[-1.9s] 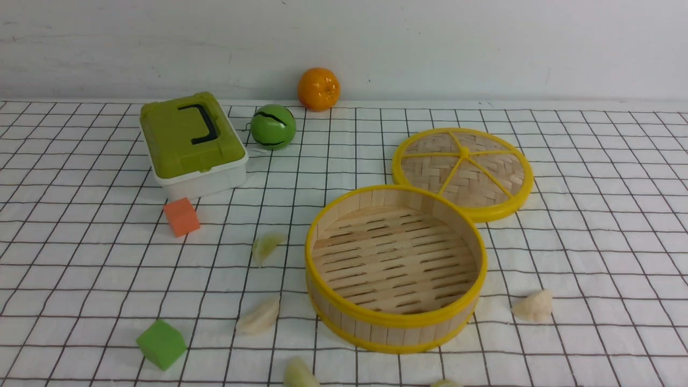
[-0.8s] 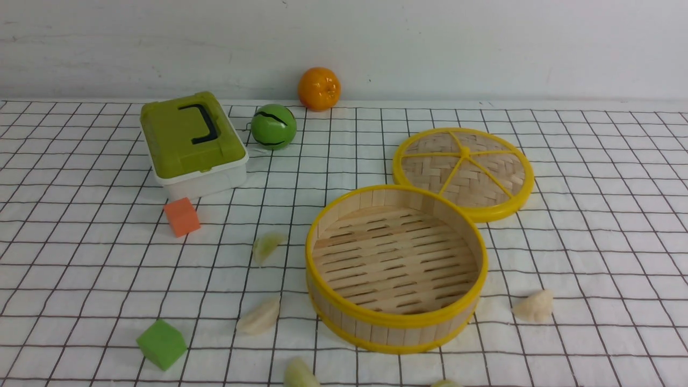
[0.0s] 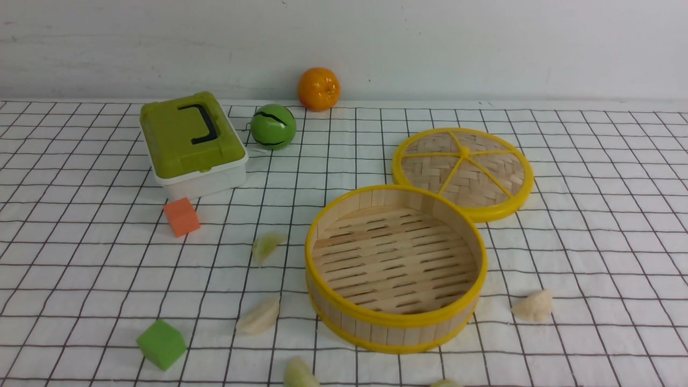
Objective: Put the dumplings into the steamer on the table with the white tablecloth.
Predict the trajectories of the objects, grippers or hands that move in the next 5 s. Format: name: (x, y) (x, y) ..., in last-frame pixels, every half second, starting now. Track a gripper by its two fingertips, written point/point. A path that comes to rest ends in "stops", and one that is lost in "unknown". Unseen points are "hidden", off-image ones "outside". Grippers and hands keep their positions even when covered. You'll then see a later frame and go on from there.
pale green dumpling: (267, 247) (267, 247) (267, 247) (267, 247) (266, 247) (265, 247) (264, 247) (312, 206) (384, 213) (415, 248) (423, 248)
robot's left gripper: outside outside outside/(8, 316) (18, 337)/(18, 337) (164, 230)/(198, 231) (229, 220)/(267, 226) (257, 240)/(276, 245) (275, 186)/(285, 188) (400, 213)/(410, 215) (408, 239)/(419, 240) (328, 162)/(379, 177)
robot's right gripper: outside outside outside (686, 309)/(686, 309) (663, 379)/(663, 378) (660, 384)/(661, 383) (659, 385)/(661, 383) (658, 383)/(660, 380) (651, 369)/(654, 366) (656, 374)/(660, 369) (660, 381)/(664, 375)

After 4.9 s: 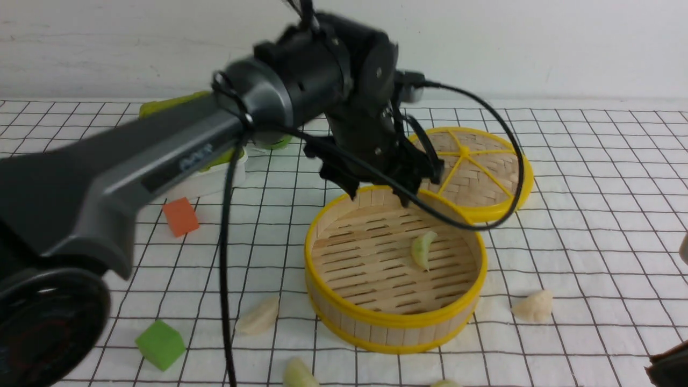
white dumpling: (259, 317) (259, 317) hidden hidden hidden hidden hidden (396, 247) stops
robot's left gripper: (363, 192)/(409, 201) (184, 227)/(239, 241) (228, 295)/(271, 311) (246, 310)/(268, 318) (366, 188)/(393, 190) (390, 248)/(412, 252) (375, 242)/(413, 252) (267, 210)/(308, 223) (233, 372)/(270, 373) outside (292, 371)/(324, 370)
robot's right gripper: (659, 379)/(663, 374) (659, 380)/(664, 373) (652, 368)/(658, 360) (650, 368)/(657, 360) (648, 365)/(655, 356) (653, 378)/(661, 368) (659, 384)/(666, 374) outside/(669, 376) (653, 375)/(663, 363) stops

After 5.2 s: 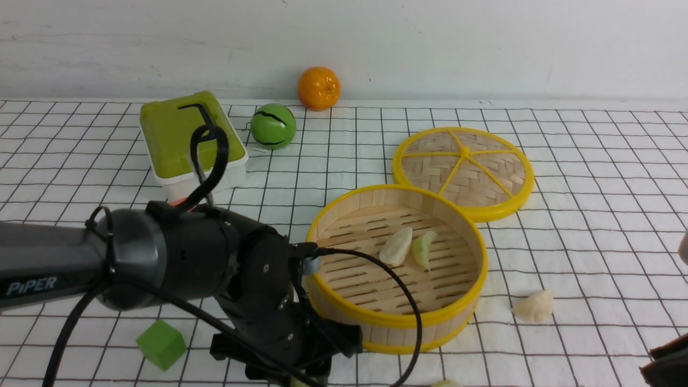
pale green dumpling: (300, 375) (290, 369) (355, 224) (358, 256) stops
pale green dumpling: (446, 385) (446, 385) (446, 385) (446, 385) (446, 385) (446, 385) (446, 385) (446, 385) (446, 385) (409, 283) (394, 288)
robot's left gripper: (292, 380)/(324, 379) (284, 356)/(305, 359) (348, 204)/(368, 209) (354, 241)/(371, 247) (334, 226)/(379, 241) (237, 256)/(281, 273) outside outside outside outside outside
robot's right gripper: (653, 380)/(663, 366) (653, 381)/(664, 366) (652, 379)/(663, 365) outside/(669, 376) (646, 375)/(657, 347) (570, 370)/(578, 326) outside/(486, 360) outside/(466, 366) outside/(455, 375) (423, 295)/(428, 281) (393, 299)/(402, 290)

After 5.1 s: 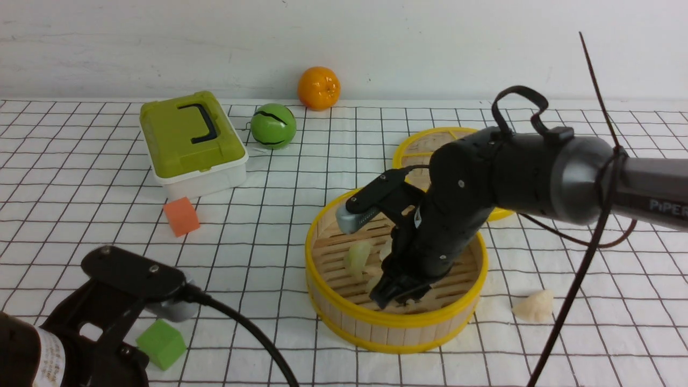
white dumpling: (534, 306) (534, 306) (534, 306) (541, 307) (553, 307) (479, 250) (447, 273) stops
robot's right gripper: (394, 296)/(407, 284) (491, 252)/(538, 224) (527, 275)/(576, 277) (515, 296)/(560, 302) (531, 302)/(550, 301) (463, 232)/(481, 226) (428, 264)/(445, 259) (436, 257)/(476, 241) (477, 165)/(478, 164) (600, 139)/(600, 139) (631, 144)/(632, 144)

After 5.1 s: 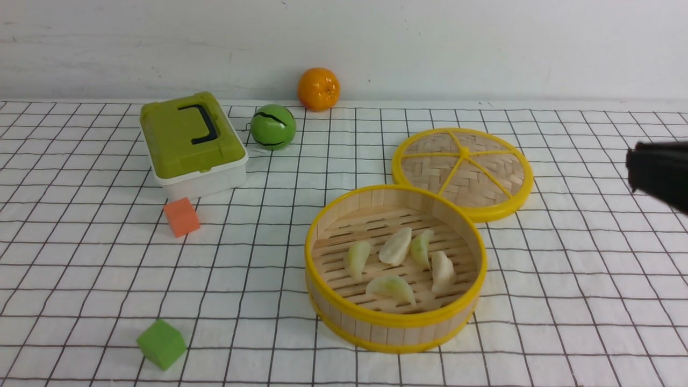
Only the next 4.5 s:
robot's right gripper: (632, 163)/(632, 163) outside outside outside stops

